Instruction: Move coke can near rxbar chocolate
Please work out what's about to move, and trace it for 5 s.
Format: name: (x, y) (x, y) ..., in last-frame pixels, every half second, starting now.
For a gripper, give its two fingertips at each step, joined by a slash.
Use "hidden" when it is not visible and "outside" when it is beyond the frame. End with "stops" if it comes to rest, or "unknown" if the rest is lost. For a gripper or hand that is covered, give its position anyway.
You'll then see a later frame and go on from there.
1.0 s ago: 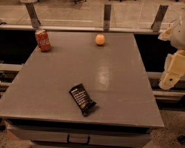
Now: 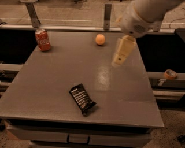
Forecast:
red coke can: (43, 40) (43, 40) (43, 40) (43, 40) (43, 40) (43, 40) (43, 40) (43, 40) (43, 40) (43, 39) (42, 37)
robot gripper with yellow fingers: (115, 65)/(117, 21) (97, 58)/(99, 15) (86, 54)/(89, 13) (67, 48)/(74, 13) (49, 43)/(59, 12) (46, 44)/(58, 14) (40, 44)/(53, 17) (34, 45)/(48, 23) (32, 47)/(46, 28) (33, 47)/(44, 31) (35, 42)/(43, 30)

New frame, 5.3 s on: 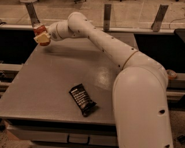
red coke can: (42, 35) (42, 32) (45, 34) (53, 39) (67, 49) (78, 59) (85, 67) (87, 71) stops
robot gripper with yellow fingers: (36, 40)/(42, 29) (36, 38)/(42, 27) (38, 39)/(45, 28) (46, 45)/(53, 33) (61, 56)/(67, 42) (72, 67)/(78, 52) (79, 75)/(85, 59) (81, 79)/(87, 61) (83, 86)/(88, 58) (86, 84)/(92, 53) (97, 65)/(106, 26)

